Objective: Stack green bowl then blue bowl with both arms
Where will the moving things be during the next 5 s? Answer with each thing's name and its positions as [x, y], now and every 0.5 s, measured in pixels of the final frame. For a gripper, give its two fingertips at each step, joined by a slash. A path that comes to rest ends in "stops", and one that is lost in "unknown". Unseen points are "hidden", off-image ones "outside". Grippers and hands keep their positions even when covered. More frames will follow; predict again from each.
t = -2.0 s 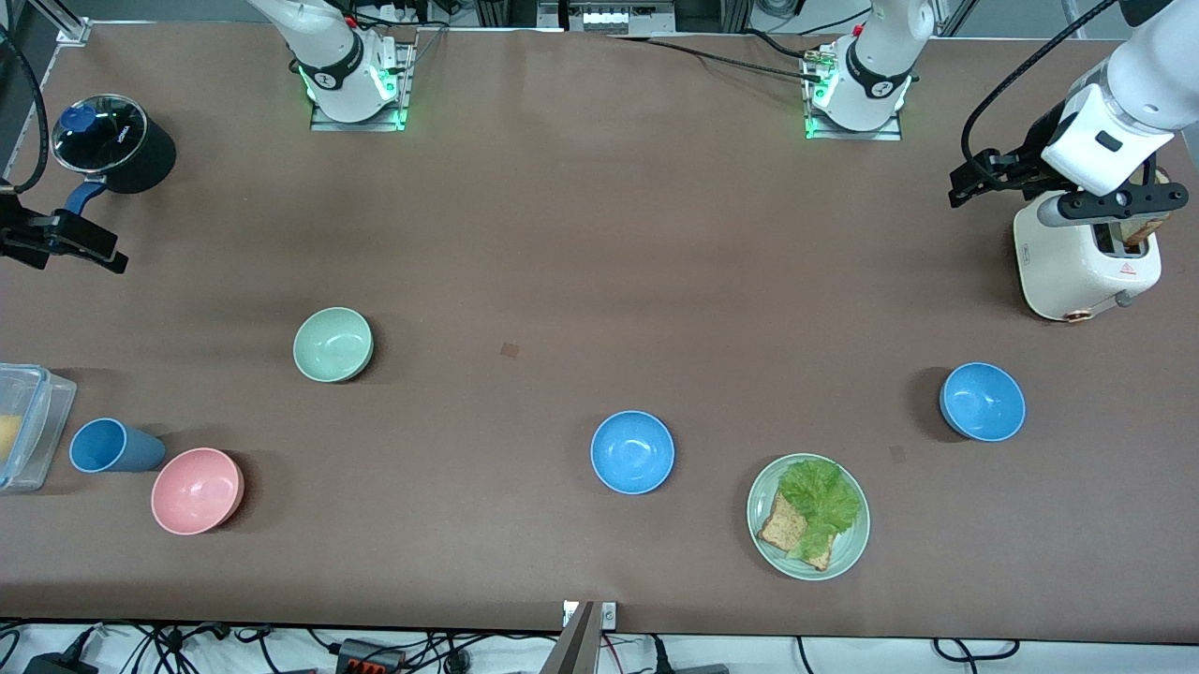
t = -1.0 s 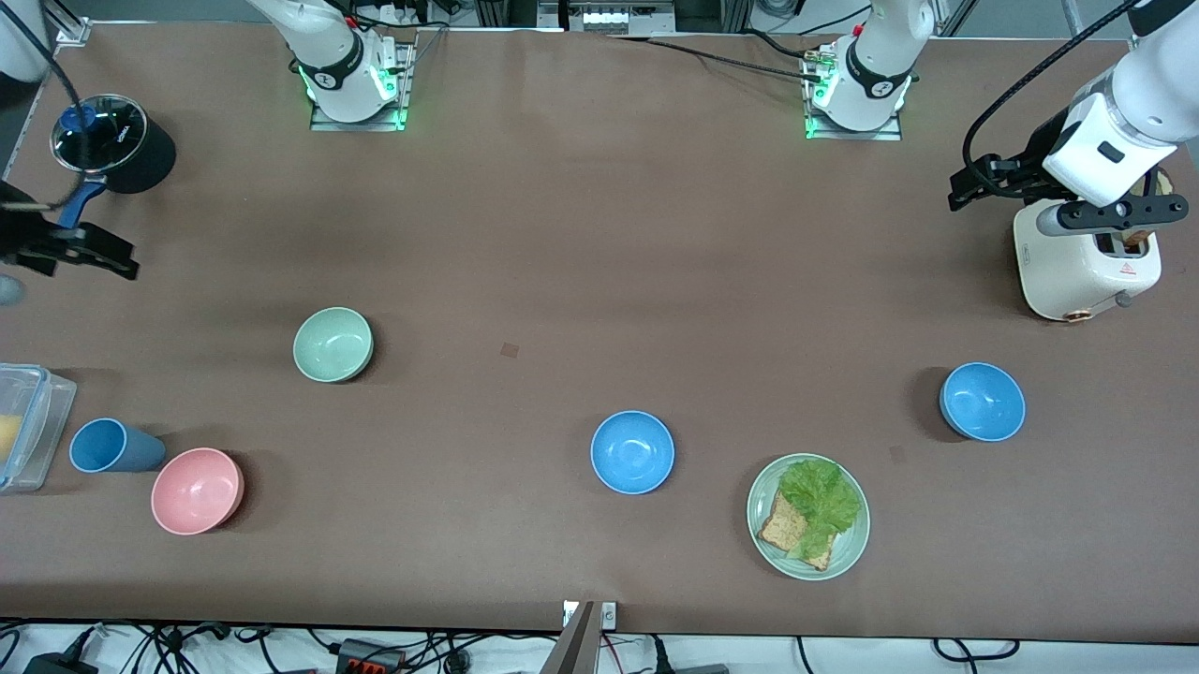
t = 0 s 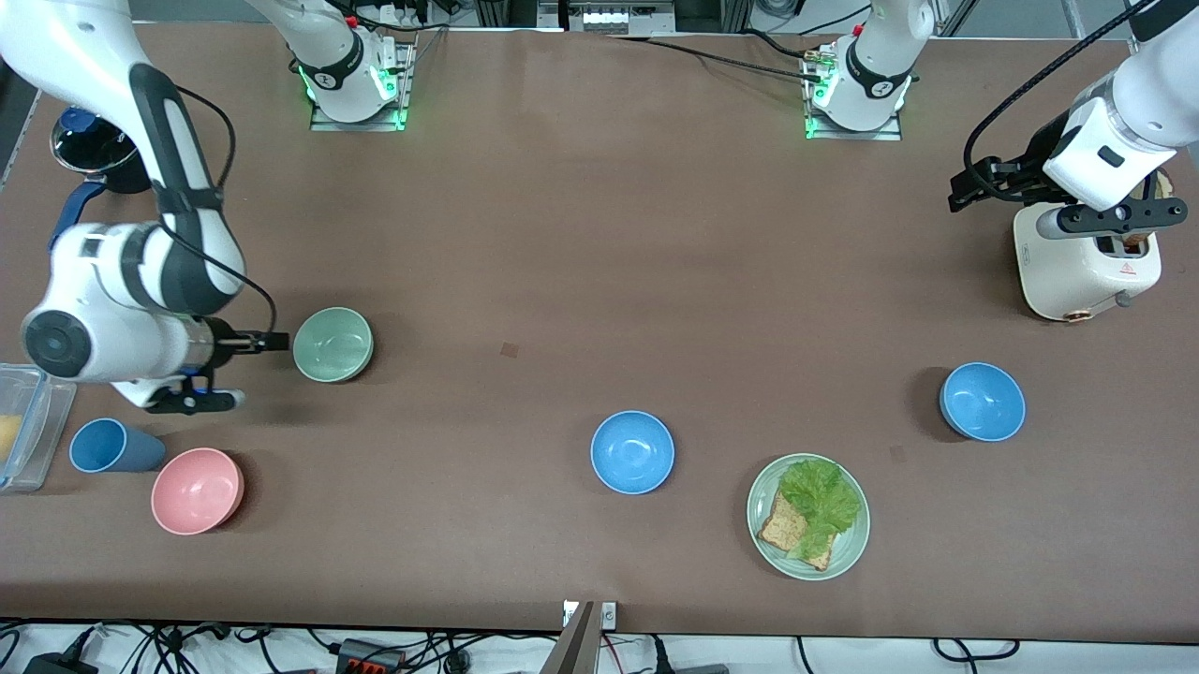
green bowl: [333, 344] [336, 347] [339, 349] [379, 346] [465, 337] [552, 328] [593, 317] [605, 306] stops
robot's left gripper: [952, 206]/[1019, 201] [952, 206]/[1019, 201] [952, 206]/[1019, 201] [952, 206]/[1019, 201] [953, 206]/[1021, 201] [955, 208]/[1022, 202] [970, 210]/[1036, 202] [970, 207]/[1035, 199] [974, 208]/[1038, 199] [992, 245]/[1050, 232] [996, 337]/[1051, 329]
robot's right gripper: [228, 342]/[281, 341] [264, 353]/[312, 351] [291, 352]/[309, 351] [320, 359]/[322, 359] [435, 358]/[438, 357] [522, 330]/[525, 329] [564, 312]/[567, 312] [573, 299]/[576, 298] [545, 307]/[582, 307] [407, 324]/[469, 335] [277, 334]/[340, 354]

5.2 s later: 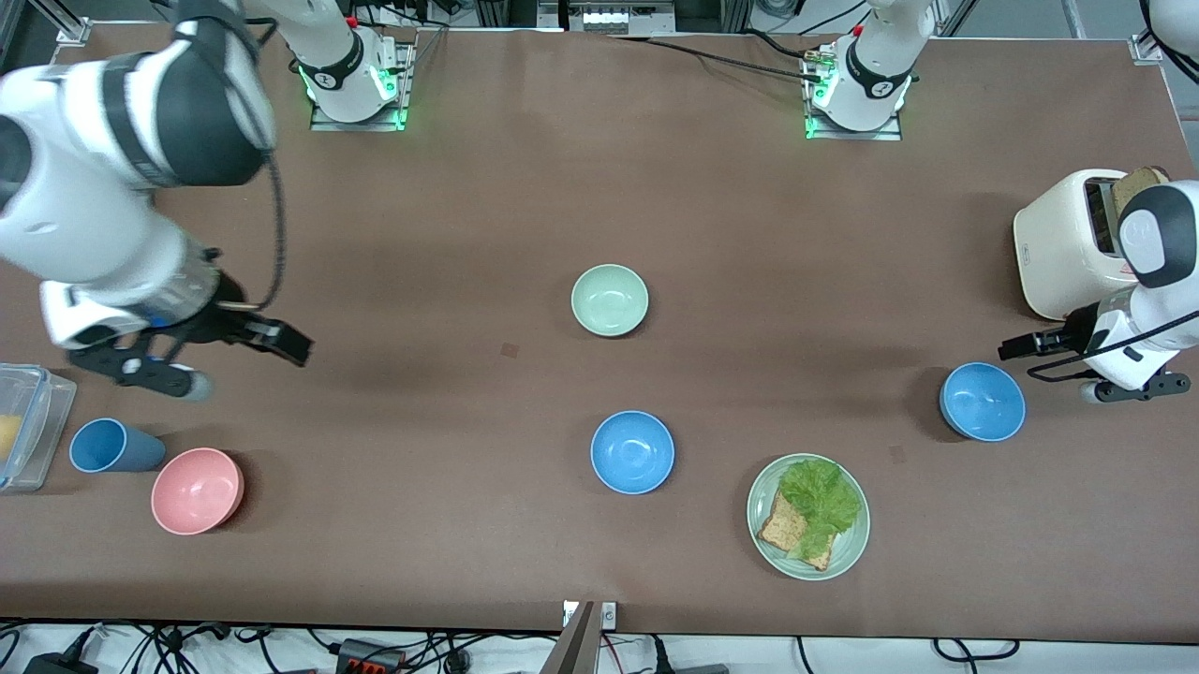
blue bowl: [982, 401] [982, 401] [982, 401] [985, 399] [953, 374] [879, 328] [755, 283] [645, 269] [612, 271] [603, 278] [601, 283]
robot's left gripper: [1002, 354]/[1055, 347] [1007, 389]/[1056, 381] [993, 393]/[1040, 388] [1004, 391]/[1022, 389] [975, 377]/[977, 377] [927, 336]/[930, 336] [787, 281]/[790, 281] [663, 259]/[665, 259] [648, 260]/[650, 259] [634, 273]/[636, 272] [635, 283]/[637, 283]
robot's right gripper: [236, 338]/[300, 358] [152, 346]/[214, 364] [53, 323]/[121, 334] [34, 306]/[106, 313] [47, 270]/[119, 277] [75, 250]/[144, 255] stops

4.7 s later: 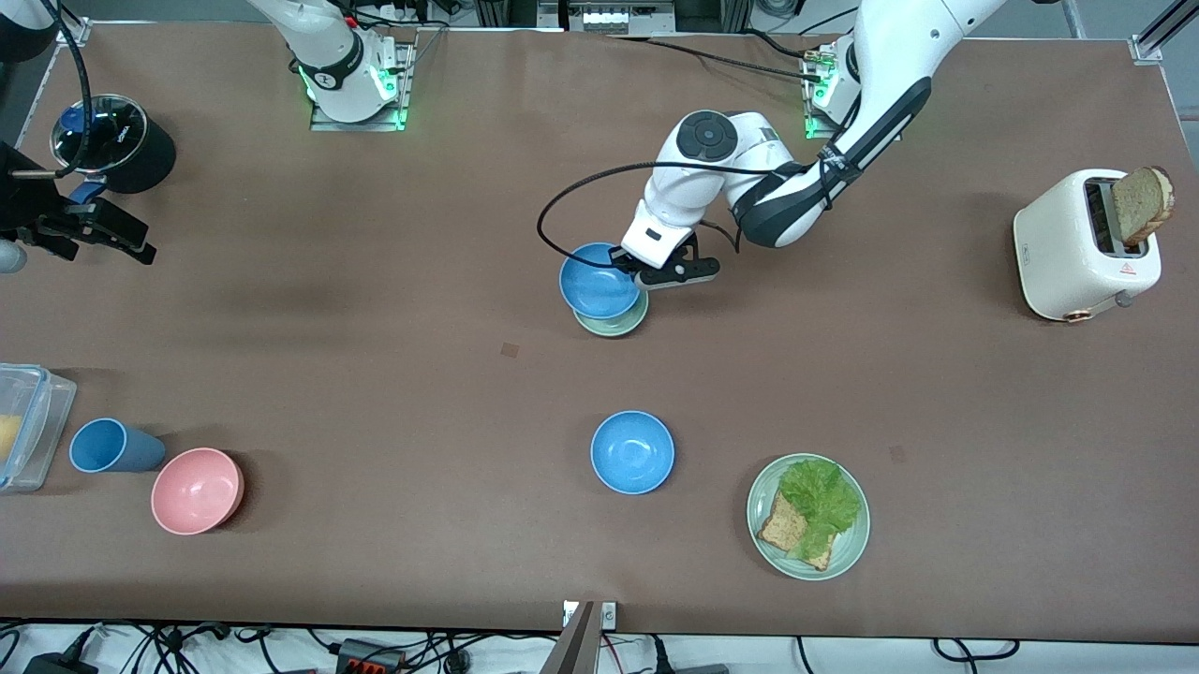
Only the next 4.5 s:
robot's left gripper: [633, 277]/[635, 276] [635, 284]/[637, 284] [637, 287]/[639, 287] [639, 288]/[641, 288] [644, 292]/[651, 292] [659, 297]/[683, 292] [687, 305]/[719, 297] [729, 315]/[788, 319] [862, 313]/[920, 328] [996, 241]/[1067, 235]

